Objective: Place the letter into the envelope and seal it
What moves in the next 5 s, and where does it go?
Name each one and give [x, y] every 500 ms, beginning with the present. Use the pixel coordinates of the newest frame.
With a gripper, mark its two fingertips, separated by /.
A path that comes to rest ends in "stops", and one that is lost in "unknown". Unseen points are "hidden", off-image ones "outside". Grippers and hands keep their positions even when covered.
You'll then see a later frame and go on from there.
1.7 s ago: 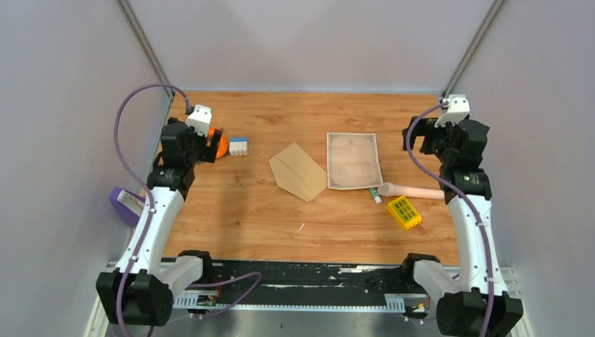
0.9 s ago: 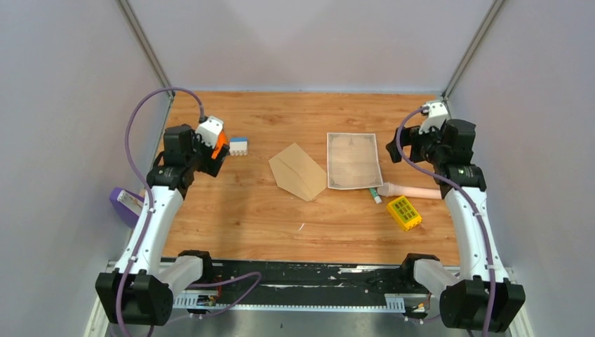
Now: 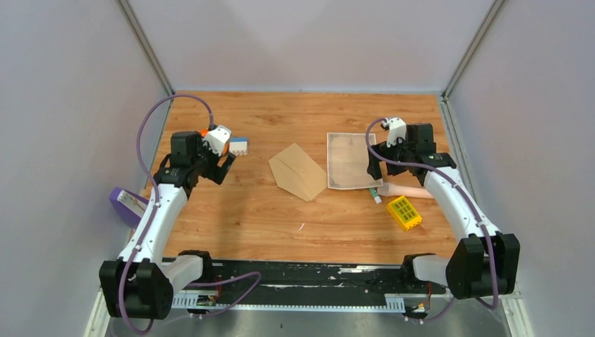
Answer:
robot's left gripper: [202, 155]/[225, 169] [200, 155]/[223, 168] [196, 155]/[219, 168] [196, 157]/[219, 170] [207, 156]/[229, 169] [221, 152]/[241, 165] [230, 148]/[249, 162] [234, 143]/[253, 158] [237, 143]/[255, 159] [242, 135]/[260, 152] [240, 140]/[259, 157]
robot's right gripper: [368, 171]/[391, 162] [364, 173]/[386, 163] [360, 175]/[383, 165] [360, 175]/[383, 165] [359, 176]/[381, 166] [356, 182]/[378, 173] [360, 177]/[383, 170] [373, 155]/[392, 158] [372, 164]/[388, 168] [368, 168]/[380, 173] [369, 169]/[378, 175]

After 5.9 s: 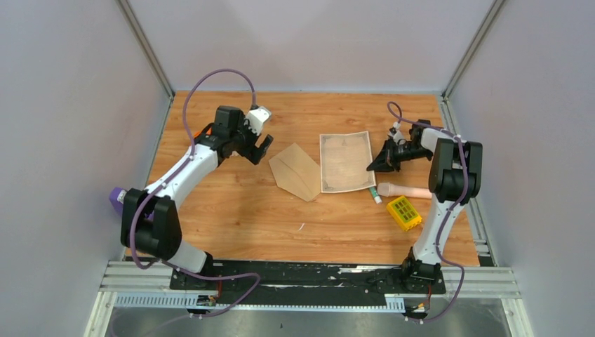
cream letter sheet: [347, 162] [338, 166] [329, 172] [323, 176] [323, 176] [324, 177] [327, 181] [328, 183] [329, 184] [329, 183] [327, 176]
robot's left gripper: [246, 139]/[265, 154] [255, 135]/[273, 149] [263, 130]/[280, 146] [283, 137]/[298, 154] [294, 148]/[307, 167] [293, 152]/[307, 170] [299, 157]/[313, 175] [301, 158]/[314, 176] [302, 159]/[315, 177] [303, 159]/[315, 178] [293, 153]/[307, 170]
robot's right gripper: [368, 169]/[368, 170] [339, 177]/[340, 177] [344, 181]/[348, 183] [350, 183]/[353, 186] [348, 182]/[354, 187] [355, 182]/[365, 178] [357, 203]/[364, 185] [353, 212]/[354, 192] [354, 212]/[354, 200] [349, 202]/[349, 201] [347, 193]/[347, 192]

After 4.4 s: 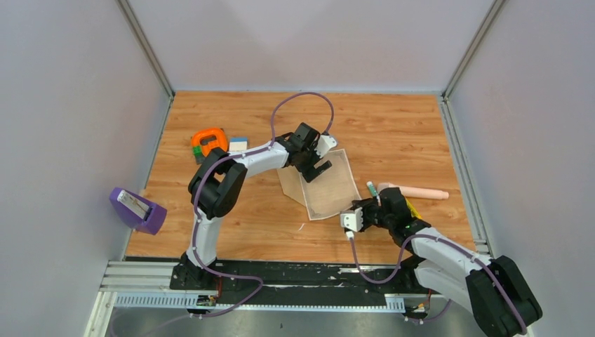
cream letter sheet: [329, 184] [327, 177] [324, 173] [325, 163] [328, 152] [334, 148] [343, 147] stops
robot's left gripper: [303, 159]/[315, 178] [298, 157]/[311, 175] [273, 125]/[289, 141] [276, 147]/[287, 162] [285, 144]/[297, 162] [281, 141]/[296, 157] [288, 152]/[305, 161] [309, 146]/[322, 149] [321, 155]/[328, 147] [330, 149]/[333, 140] [332, 149]/[333, 139]
robot's right gripper: [351, 206]/[351, 203] [348, 196]/[348, 196] [343, 186]/[343, 185] [346, 173]/[347, 172] [343, 167]/[344, 167] [343, 149]/[343, 149] [350, 154]/[350, 154] [353, 145]/[353, 145] [352, 142]/[352, 142] [352, 146]/[352, 146] [354, 151]/[354, 151]

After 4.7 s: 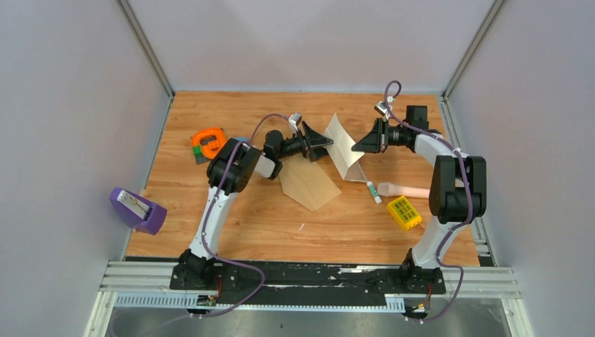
cream letter sheet: [345, 149] [346, 149] [347, 149] [344, 150] [343, 153] [342, 155] [339, 160] [331, 173] [332, 181] [332, 183] [335, 177]
robot's left gripper: [331, 151]/[333, 141] [333, 149]/[333, 140] [333, 150]/[333, 142] [331, 149]/[331, 145] [329, 147]/[329, 147] [331, 148]/[331, 148] [332, 151]/[332, 151] [324, 164]/[324, 164] [325, 171]/[325, 171] stops
robot's right gripper: [352, 148]/[352, 148] [357, 152]/[357, 153] [363, 152]/[363, 152] [363, 154]/[363, 155] [363, 155]/[363, 156] [366, 138]/[371, 138] [347, 140]/[351, 129] [337, 148]/[339, 135] [335, 159]/[334, 150] [332, 164]/[332, 161] [332, 165]/[332, 164]

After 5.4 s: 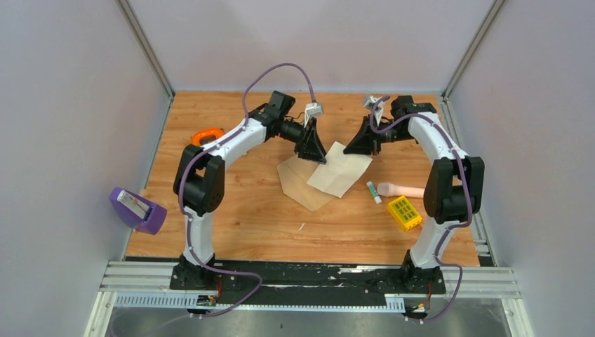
cream letter sheet: [339, 170] [338, 171] [338, 170] [344, 166] [350, 161] [356, 157] [358, 155] [356, 156] [350, 160] [347, 163] [347, 165]
robot's left gripper: [326, 155]/[325, 161] [327, 150]/[327, 154] [331, 155]/[331, 155] [331, 161]/[331, 161] [333, 162]/[333, 162] [331, 167]/[331, 168] [330, 168]/[330, 170] [331, 165]/[331, 170] [334, 160]/[334, 166] [336, 164]/[336, 164] [335, 165]/[335, 165]
robot's right gripper: [343, 152]/[343, 151] [342, 151]/[342, 151] [343, 150]/[343, 150] [355, 141]/[355, 140] [358, 138]/[358, 137] [363, 134]/[363, 134] [369, 131]/[369, 130] [368, 132]/[368, 132] [357, 137]/[357, 137] stops

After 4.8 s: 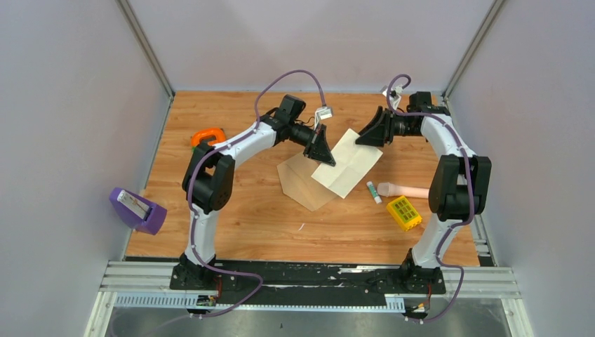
cream letter sheet: [348, 164] [346, 168] [347, 176] [345, 174] [341, 167] [340, 166] [344, 156] [345, 146] [345, 145] [342, 148] [337, 151]
robot's left gripper: [336, 164]/[336, 164] [335, 169]/[335, 169] [337, 176]/[337, 176] [335, 173]/[335, 173] [329, 166]/[329, 166] [329, 167]/[329, 167] [327, 155]/[326, 166] [321, 143]/[321, 153] [323, 141]/[323, 151] [326, 148]/[327, 158] [327, 149]/[328, 156]
robot's right gripper: [356, 141]/[355, 137] [354, 143]/[352, 137] [347, 144]/[346, 142] [347, 145]/[346, 141] [350, 151]/[348, 143] [350, 159]/[350, 157] [353, 153]/[353, 153] [357, 139]/[357, 139] [355, 140]/[355, 139] [355, 142]/[355, 142] [346, 146]/[346, 146]

